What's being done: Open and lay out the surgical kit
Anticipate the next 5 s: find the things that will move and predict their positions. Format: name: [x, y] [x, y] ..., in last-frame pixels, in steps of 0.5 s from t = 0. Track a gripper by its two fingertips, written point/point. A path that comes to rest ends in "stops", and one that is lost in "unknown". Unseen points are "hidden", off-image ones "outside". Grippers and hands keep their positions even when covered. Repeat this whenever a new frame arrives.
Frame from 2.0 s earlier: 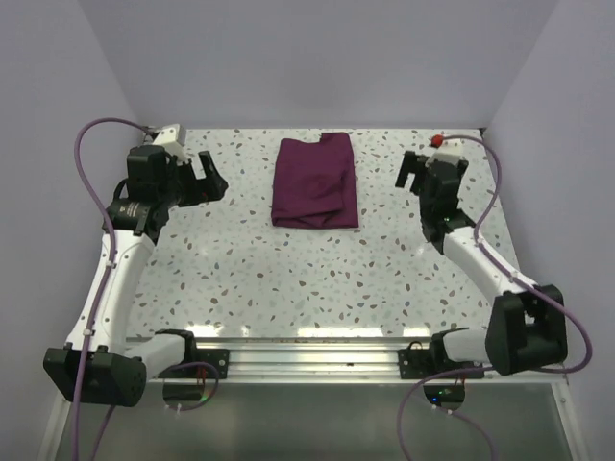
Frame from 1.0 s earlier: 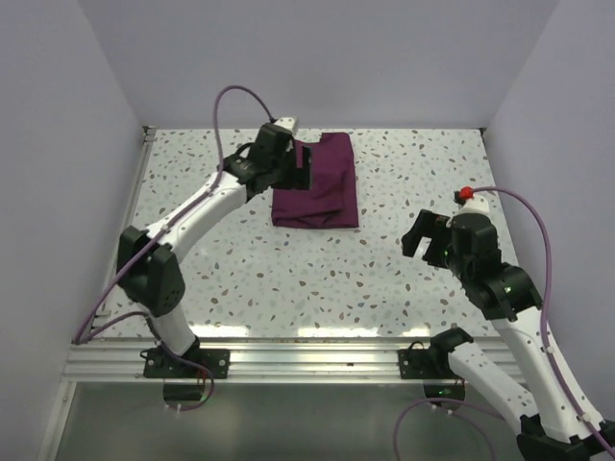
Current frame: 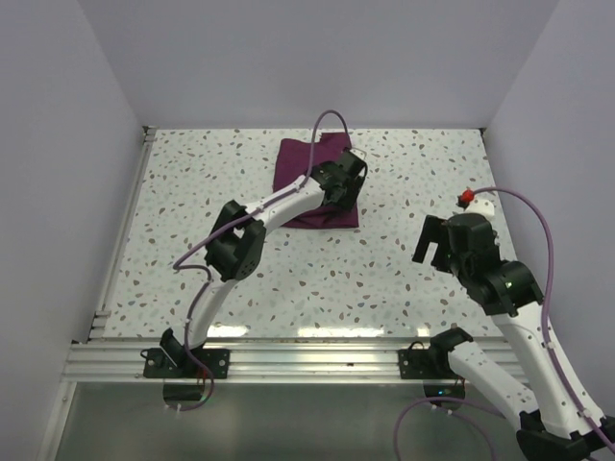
purple cloth wrap: [315, 182] [315, 182] [299, 178] [284, 185] [283, 185] [283, 185] [285, 184] [288, 188] [295, 188] [310, 187] [319, 189]
robot's left gripper: [325, 196]/[345, 204] [333, 194]/[333, 194] [190, 177]/[219, 170] [196, 224]/[227, 217] [195, 228]/[226, 220] [195, 227]/[226, 219] [196, 227]/[227, 220] [196, 226]/[227, 219] [194, 233]/[225, 226] [198, 224]/[228, 218] [198, 204]/[229, 200]
robot's right gripper: [418, 246]/[456, 254] [417, 244]/[455, 253] [379, 207]/[414, 212] [325, 181]/[356, 181] [303, 208]/[329, 203] [320, 212]/[320, 211] [325, 198]/[325, 198] [330, 205]/[341, 202] [346, 204]/[346, 204] [407, 212]/[433, 217] [409, 210]/[438, 218]

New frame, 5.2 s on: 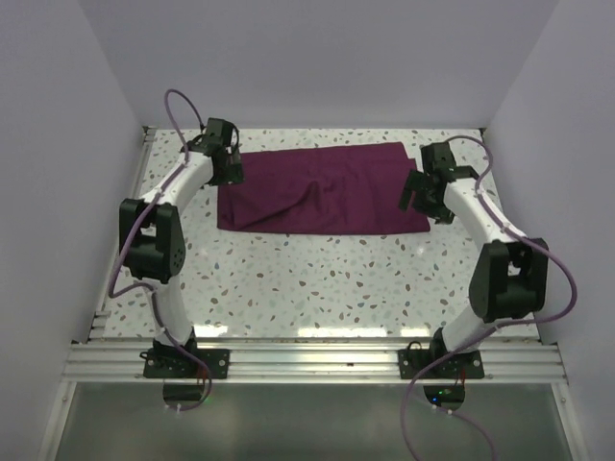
purple cloth wrap: [322, 190] [322, 190] [322, 190] [322, 190] [324, 191] [326, 206] [328, 225] stops
robot's left gripper: [205, 187]/[233, 183] [230, 196]/[247, 191] [235, 189]/[240, 188] [246, 176]/[246, 175] [271, 207]/[271, 207] [235, 254]/[258, 261] [218, 247]/[250, 248] [241, 243]/[266, 244] [246, 258]/[271, 261] [251, 261]/[274, 265] [253, 255]/[276, 259]
robot's right gripper: [405, 212]/[435, 221] [407, 223]/[438, 232] [416, 229]/[448, 240] [416, 232]/[449, 242] [414, 224]/[446, 234] [410, 221]/[442, 231] [407, 237]/[440, 248] [427, 260]/[457, 278] [437, 258]/[461, 277] [448, 265]/[449, 265] [449, 258]/[449, 258]

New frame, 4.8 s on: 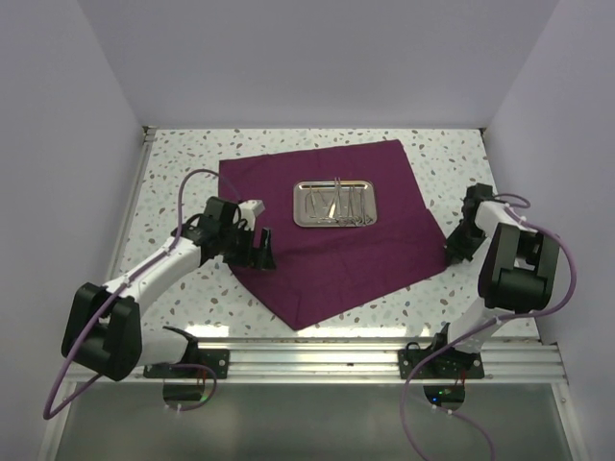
purple cloth wrap: [330, 225] [330, 235] [334, 241] stops
robot's left gripper: [252, 262]/[274, 267] [257, 239]/[279, 245] [256, 239]/[279, 245] [277, 270]/[299, 279] [292, 311]/[315, 317] [247, 318]/[275, 312] [237, 296]/[267, 288] [263, 289]/[291, 288] [271, 300]/[288, 301] [276, 310]/[277, 310] [254, 316]/[254, 316]
robot's right gripper: [448, 263]/[448, 264] [443, 271]/[443, 271] [418, 297]/[446, 323] [424, 256]/[453, 281] [417, 264]/[448, 287] [405, 264]/[438, 282] [401, 265]/[434, 282] [403, 263]/[437, 279] [402, 262]/[437, 276] [400, 265]/[435, 276] [393, 262]/[430, 270]

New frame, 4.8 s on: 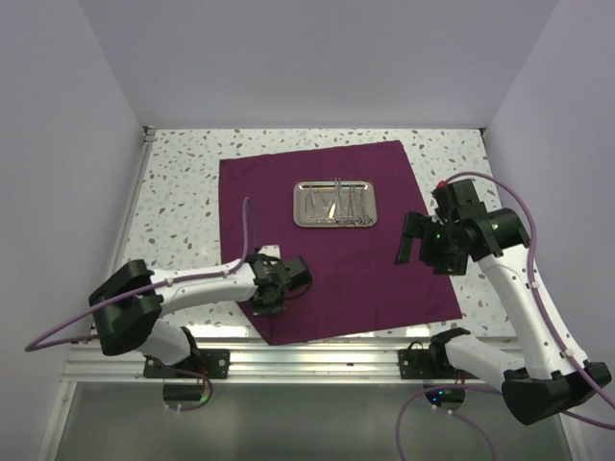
purple cloth wrap: [334, 242] [331, 244] [331, 245] [331, 245] [331, 245] [331, 244] [329, 242] [327, 239] [327, 235] [327, 231] [328, 230]
slim steel tweezers: [313, 202] [313, 202] [313, 202] [313, 202] [313, 202] [313, 202] [314, 200] [316, 198] [318, 194] stops
robot's left gripper: [268, 311]/[268, 311] [222, 333]/[257, 322] [240, 264]/[272, 247] [215, 196]/[241, 185] [212, 190]/[233, 181] [226, 164]/[232, 162] [232, 161]/[232, 161] [237, 154]/[237, 154] [243, 145]/[243, 145] [236, 144]/[238, 142] [211, 134]/[236, 122]
robot's right gripper: [397, 261]/[433, 270] [383, 261]/[419, 266] [378, 252]/[414, 253] [392, 190]/[424, 204] [387, 165]/[414, 178] [388, 156]/[411, 170] [394, 144]/[413, 158] [400, 154]/[400, 154] [411, 154]/[411, 154] [404, 144]/[411, 149] [413, 145]/[437, 161]

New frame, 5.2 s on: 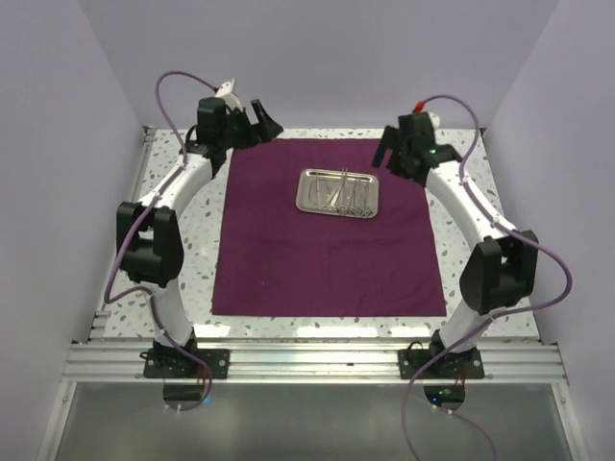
slim steel tweezers: [318, 190] [318, 190] [318, 190] [318, 190] [317, 191] [301, 186] [278, 220] [265, 272] stops
robot's left gripper: [255, 136]/[279, 129] [278, 135]/[304, 131] [317, 165]/[330, 164] [308, 170]/[321, 170] [314, 181]/[316, 181] [314, 178]/[314, 178] [279, 195]/[279, 195] [257, 253]/[277, 251] [295, 178]/[316, 178] [331, 184]/[346, 186] [340, 185]/[342, 185]
robot's right gripper: [380, 164]/[411, 175] [381, 228]/[416, 234] [391, 248]/[426, 251] [392, 251]/[429, 256] [391, 252]/[427, 256] [388, 250]/[424, 253] [375, 241]/[410, 241] [374, 242]/[408, 241] [381, 241]/[417, 242] [391, 248]/[428, 250] [388, 243]/[424, 244]

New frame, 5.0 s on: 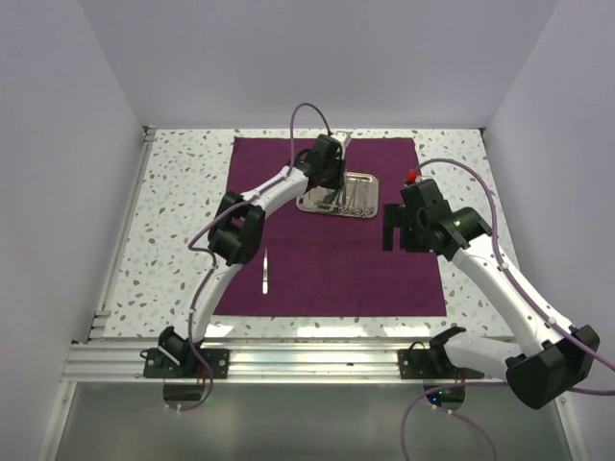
broad steel tweezers: [335, 194] [328, 195] [318, 195] [322, 196] [323, 196] stops
robot's left gripper: [340, 185]/[342, 185] [332, 181]/[332, 181] [295, 167]/[318, 181] [290, 176]/[313, 188] [309, 184]/[320, 188] [311, 183]/[321, 186] [308, 180]/[318, 183] [308, 182]/[313, 183] [312, 182]/[312, 182] [307, 183]/[307, 183] [302, 170]/[302, 170]
robot's right gripper: [388, 244]/[424, 244] [386, 241]/[422, 241] [380, 238]/[416, 239] [380, 242]/[415, 243] [378, 244]/[414, 244] [376, 244]/[411, 243] [374, 242]/[408, 240] [374, 241]/[408, 239] [372, 239]/[406, 236] [370, 237]/[404, 235] [368, 235]/[402, 233]

